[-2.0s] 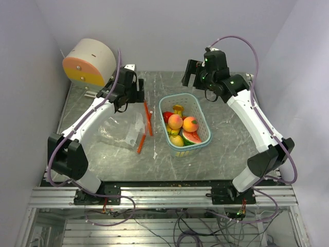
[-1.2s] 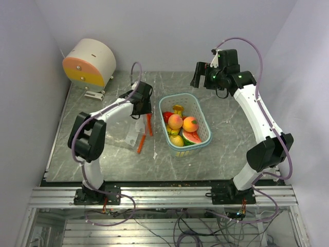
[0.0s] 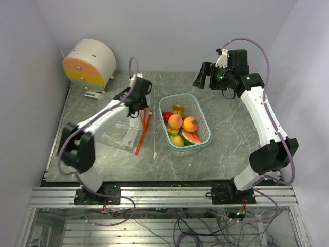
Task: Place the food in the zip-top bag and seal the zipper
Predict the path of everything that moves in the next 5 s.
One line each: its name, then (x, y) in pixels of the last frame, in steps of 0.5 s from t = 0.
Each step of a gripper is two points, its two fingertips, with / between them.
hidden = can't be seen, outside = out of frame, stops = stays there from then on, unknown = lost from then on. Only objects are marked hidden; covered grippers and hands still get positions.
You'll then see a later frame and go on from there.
clear zip-top bag with orange zipper: (125, 112) (136, 100) (138, 99) (142, 96) (142, 100) (148, 90) (145, 92) (139, 92) (129, 98) (119, 111) (119, 116)
robot's left gripper: (141, 105)/(141, 105) (143, 92)/(143, 92) (144, 90)/(144, 90) (141, 85)/(141, 85) (118, 85)/(118, 85) (122, 87)/(139, 87) (130, 91)/(138, 90) (118, 81)/(118, 81) (115, 95)/(115, 95) (115, 100)/(115, 100) (117, 104)/(117, 104)
robot's right gripper: (194, 84)/(209, 86) (164, 82)/(175, 79) (147, 89)/(158, 88) (151, 87)/(159, 87) (164, 87)/(165, 87) (155, 78)/(156, 78) (151, 84)/(152, 83) (157, 85)/(158, 85) (145, 86)/(162, 81) (154, 93)/(169, 91) (169, 118)/(185, 117)

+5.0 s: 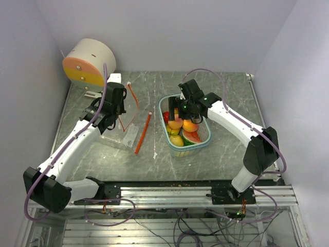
clear zip-top bag with orange zipper: (119, 116) (120, 117) (123, 116) (130, 112) (133, 114) (136, 116) stops
pink-orange peach: (175, 121) (174, 117) (168, 94) (144, 93) (144, 100) (142, 118) (134, 129) (134, 129) (135, 129) stops
orange peach with green leaf: (190, 124) (191, 125) (190, 125) (190, 125) (190, 125) (190, 125) (190, 125) (190, 125) (180, 118) (159, 105) (144, 100)
robot's left gripper: (117, 104)/(117, 104) (120, 105)/(120, 105) (123, 104)/(123, 104) (128, 102)/(128, 102) (133, 101)/(133, 101) (137, 105)/(137, 105) (137, 106)/(137, 106) stops
robot's right gripper: (169, 119)/(185, 118) (173, 121)/(181, 120) (163, 91)/(172, 89) (140, 92)/(146, 91) (141, 99)/(150, 98) (145, 98)/(162, 95) (172, 118)/(191, 115) (180, 125)/(198, 122) (185, 127)/(196, 125) (161, 94)/(173, 91) (142, 105)/(150, 103)

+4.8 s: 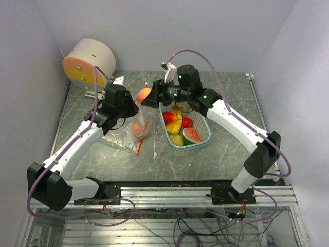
light blue plastic basket: (185, 125) (185, 125) (185, 125) (185, 125) (182, 123) (181, 122) stops
orange peach with green leaf: (145, 96) (143, 110) (141, 116) (143, 116) (142, 115) (141, 114) (141, 114) (141, 114) (140, 114) stops
red-yellow mango: (170, 117) (170, 117) (170, 117) (170, 117) (168, 116) (166, 115) (165, 114) (161, 107) (156, 97) (151, 90) (146, 106)
small red tomato: (187, 122) (187, 122) (187, 122) (187, 122) (185, 122) (183, 121) (182, 121) stops
yellow banana bunch: (175, 120) (175, 120) (175, 120) (175, 120) (173, 120) (171, 119) (170, 119) stops
watermelon slice: (191, 136) (191, 136) (191, 136) (191, 136) (189, 135) (188, 134) (187, 133) stops
yellow lemon: (176, 140) (176, 140) (176, 140) (176, 140) (174, 139) (173, 138) (172, 138) stops
robot's right gripper: (143, 102)/(151, 99) (144, 105)/(159, 102) (162, 102)/(179, 99) (169, 114)/(183, 111) (166, 119)/(176, 116) (171, 119)/(171, 119) (164, 122)/(176, 118) (169, 121)/(170, 120) (170, 102)/(170, 101) (157, 101)/(157, 100) (156, 108)/(167, 105)

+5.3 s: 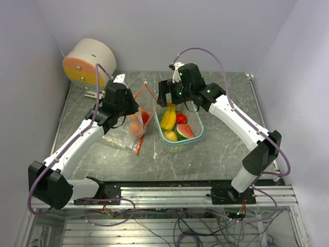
light blue plastic basket: (179, 121) (180, 120) (183, 120) (187, 120) (187, 120) (187, 119) (189, 119) stops
small red tomato: (181, 119) (183, 119) (185, 119) hidden (187, 115) (188, 116) (189, 116) (188, 117) (188, 119) (188, 121) (175, 104)
yellow banana bunch: (169, 117) (169, 117) (171, 117) (175, 116) (176, 116) (176, 116) (178, 116) stops
watermelon slice: (185, 132) (187, 131) (190, 131) (194, 131) (193, 130) (194, 130) (195, 129) (196, 129) (198, 130) (197, 130) (194, 125)
yellow lemon: (170, 136) (172, 136) (176, 136) (179, 135) (180, 135) (180, 135) (182, 135) (183, 135) stops
robot's right gripper: (158, 102)/(175, 97) (168, 112)/(184, 109) (180, 123)/(192, 119) (185, 121)/(189, 119) (176, 99)/(185, 96) (182, 110)/(191, 108) (185, 113)/(193, 111) (181, 113)/(192, 110) (184, 117)/(191, 115) (184, 118)/(191, 116) (177, 100)/(184, 99)

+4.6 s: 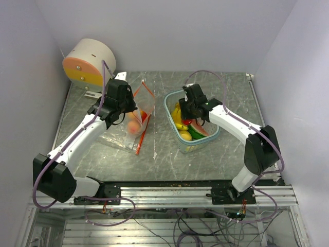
small red tomato: (187, 120) (173, 101) (154, 92) (147, 100) (142, 107) (141, 106) (141, 105) (140, 106) stops
watermelon slice: (197, 130) (193, 125) (191, 121) (191, 121) (191, 121) (191, 121) (191, 121) (192, 120) (194, 119) stops
yellow lemon: (185, 135) (185, 135) (185, 135) (185, 135) (185, 135) (185, 136) (185, 136) (188, 135) (191, 133) stops
small yellow fruit: hidden hidden (202, 136) (202, 136) (202, 136) (202, 136) (202, 135) (204, 134) (206, 133) stops
robot's right gripper: (183, 116)/(191, 115) (174, 94)/(182, 92) (152, 88)/(157, 86) (144, 100)/(154, 98) (153, 95)/(169, 91) (175, 110)/(189, 109) (175, 134)/(185, 132) (179, 127)/(191, 126) (189, 110)/(199, 111) (189, 129)/(197, 129) (185, 136)/(194, 136)

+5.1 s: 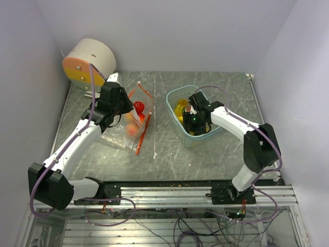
light blue plastic basket: (194, 116) (193, 113) (193, 111) (192, 111) (191, 109) (190, 106) (190, 105) (190, 105) (190, 105) (193, 105) (192, 102)
yellow banana bunch: (182, 113) (180, 111) (179, 109) (179, 107) (178, 105) (178, 105) (177, 104) (177, 104) (177, 103) (180, 101) (179, 99)
watermelon slice: (193, 116) (193, 114) (193, 112) (192, 110) (191, 108) (189, 106) (189, 105) hidden hidden hidden (194, 110)
yellow lemon: (191, 131) (191, 128) (191, 125) (191, 124) (190, 122) (190, 119) (191, 119) (191, 118) (191, 117) (191, 115) (194, 101)
small yellow fruit: (207, 129) (205, 127) (204, 125) (203, 125) (202, 123) (201, 120) (200, 119) (201, 119) (201, 118) hidden hidden
robot's right gripper: (185, 135)/(194, 135) (194, 121)/(195, 121) (185, 122)/(194, 122) (183, 125)/(195, 124) (180, 123)/(195, 121) (190, 121)/(191, 121) (188, 111)/(197, 110) (183, 121)/(195, 118) (182, 121)/(197, 118) (186, 124)/(201, 121) (185, 100)/(201, 100)

